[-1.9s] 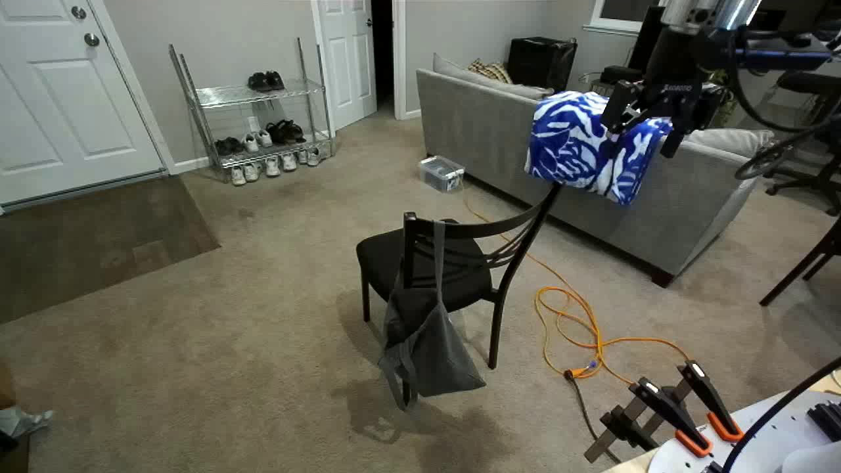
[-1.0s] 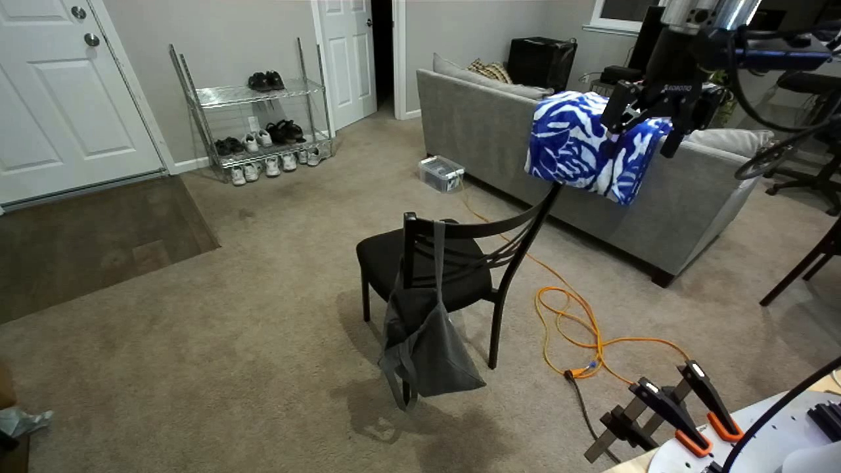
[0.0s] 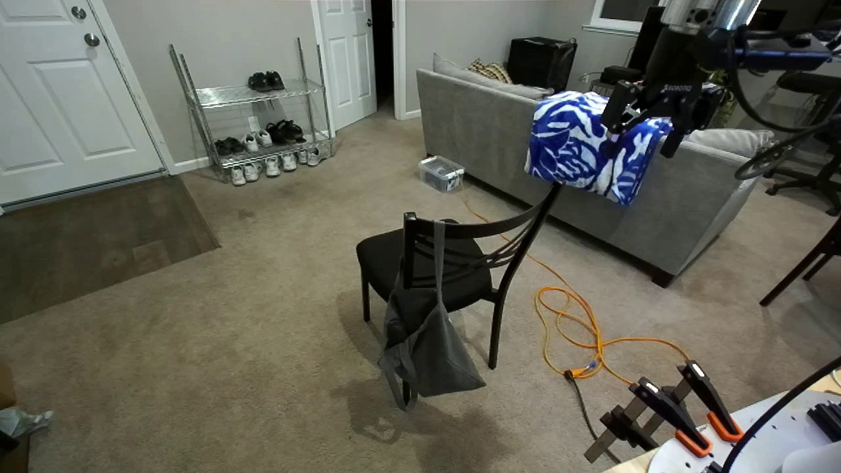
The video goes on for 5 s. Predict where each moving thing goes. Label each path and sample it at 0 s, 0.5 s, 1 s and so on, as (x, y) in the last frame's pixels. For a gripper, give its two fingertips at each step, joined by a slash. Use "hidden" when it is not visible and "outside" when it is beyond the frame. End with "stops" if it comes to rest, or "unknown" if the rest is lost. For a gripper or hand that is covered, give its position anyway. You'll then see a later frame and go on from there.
gripper: (664, 156)/(612, 157) (617, 133)/(571, 139) (525, 161)/(490, 181) (502, 191)/(480, 219) (497, 197)/(489, 227) (479, 187)/(479, 218) (481, 186)/(480, 218) (444, 188)/(447, 220) (417, 209)/(424, 239) (421, 207)/(432, 236) (429, 212)/(441, 239)

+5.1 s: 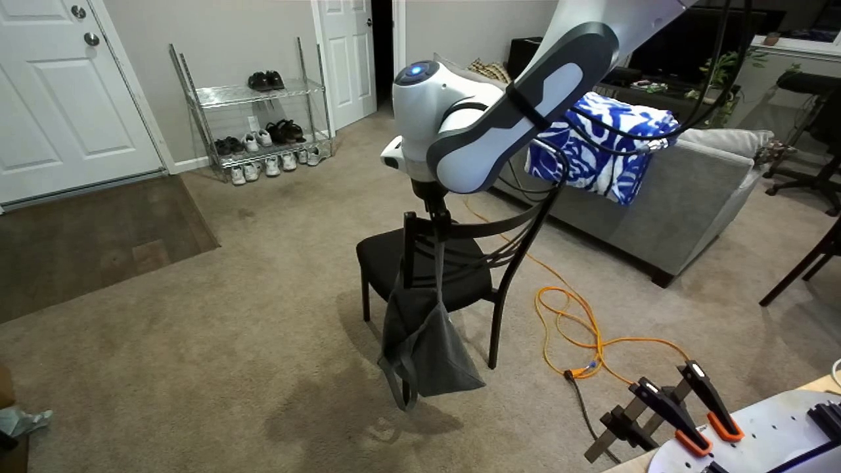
gray tote bag: (428, 336) (428, 336) (428, 336) (428, 336) (428, 336) (428, 336) (428, 336) (425, 332) (422, 327) (404, 330) (386, 332)
gripper: (431, 211)/(443, 238) (431, 213)/(441, 238) (427, 216)/(431, 228) (428, 205)/(430, 210) (433, 207)/(441, 227) (438, 215)/(446, 236) (441, 220)/(444, 228) (439, 217)/(440, 219) (424, 192)/(425, 193) (409, 185)/(409, 186) (385, 198)/(386, 199)

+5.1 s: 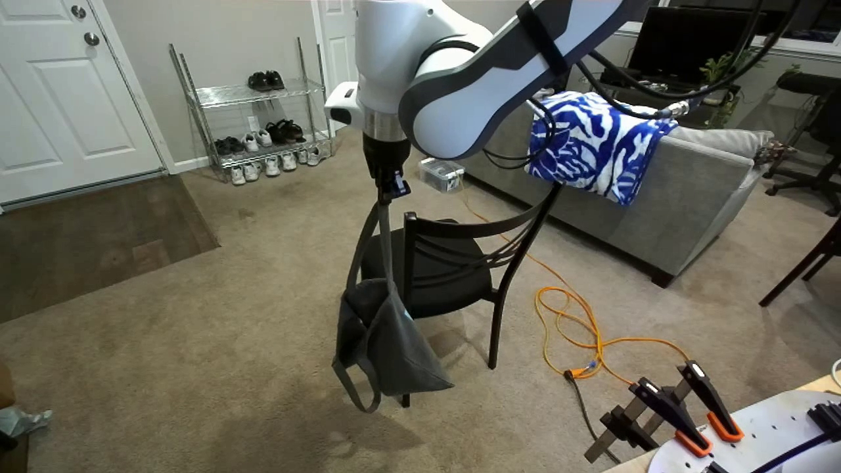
gray tote bag: (384, 332) (412, 340) (423, 342) (414, 340) (417, 347) (459, 356) (500, 366) (534, 362) (554, 338) (588, 335) (573, 339)
gripper: (384, 200)/(385, 201) (399, 206)/(400, 207) (415, 205)/(416, 206) (415, 205)/(417, 206) (416, 210)/(417, 211) (458, 242)/(460, 243) (520, 250)/(521, 252) (568, 230)/(570, 231) (618, 206)/(620, 208) (640, 200)/(641, 201) (641, 202)/(642, 204)

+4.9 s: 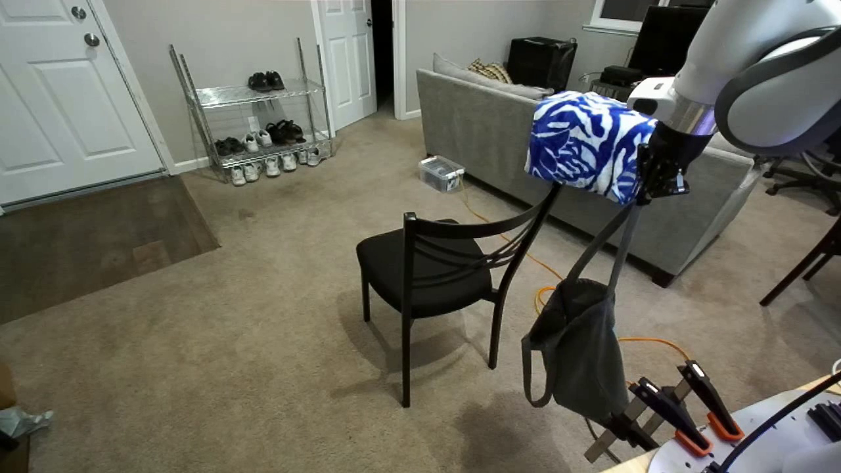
gray tote bag: (578, 339) (562, 338) (589, 338) (582, 335) (613, 324) (615, 298) (597, 275) (611, 277) (602, 275) (580, 269) (562, 264)
gripper: (641, 201)/(641, 203) (641, 203)/(642, 204) (641, 203)/(642, 204) (658, 203)/(658, 204) (685, 190)/(686, 191) (687, 164)/(688, 165) (669, 141)/(669, 142) (668, 142)/(668, 143) (667, 142)/(667, 143) (644, 139)/(644, 140) (605, 134)/(605, 135)

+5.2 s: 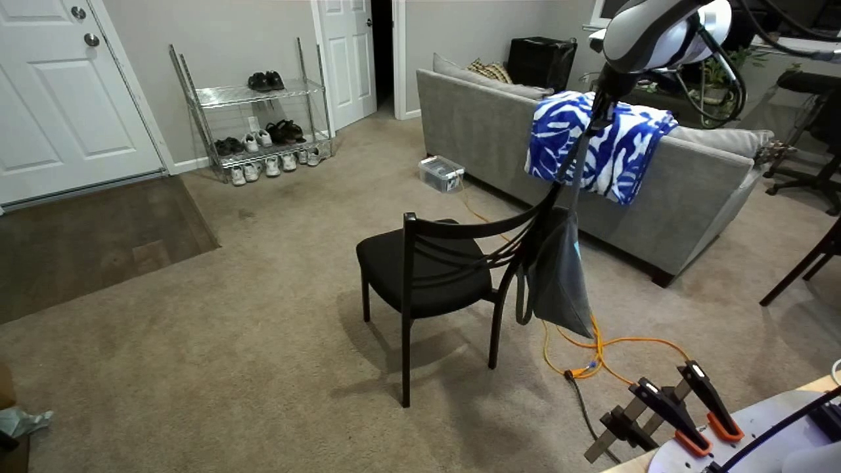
gray tote bag: (555, 261) (544, 253) (533, 244) (534, 247) (544, 258) (542, 261) (537, 247) (543, 244) (545, 253) (534, 264) (536, 260)
gripper: (590, 134)/(590, 135) (547, 132)/(547, 133) (538, 134)/(538, 135) (580, 123)/(580, 124) (577, 124)/(577, 124) (558, 136)/(558, 137) (552, 149)/(552, 150) (582, 120)/(583, 121) (586, 116)/(586, 117) (578, 123)/(578, 124) (580, 124)/(580, 125)

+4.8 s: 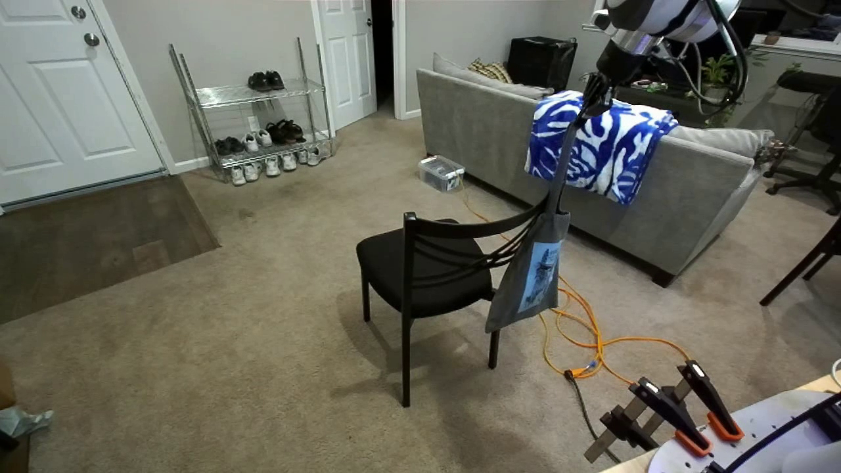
gray tote bag: (531, 261) (544, 258) (544, 259) (543, 260) (543, 258) (536, 242) (530, 234) (526, 229) (524, 227) (534, 226) (560, 238)
gripper: (578, 125)/(578, 126) (583, 122)/(583, 123) (574, 133)/(574, 134) (561, 157)/(561, 158) (563, 160)/(563, 161) (561, 143)/(562, 144) (559, 142)/(559, 143) (579, 116)/(579, 117) (587, 109)/(587, 110) (611, 95)/(611, 96) (605, 122)/(605, 123)

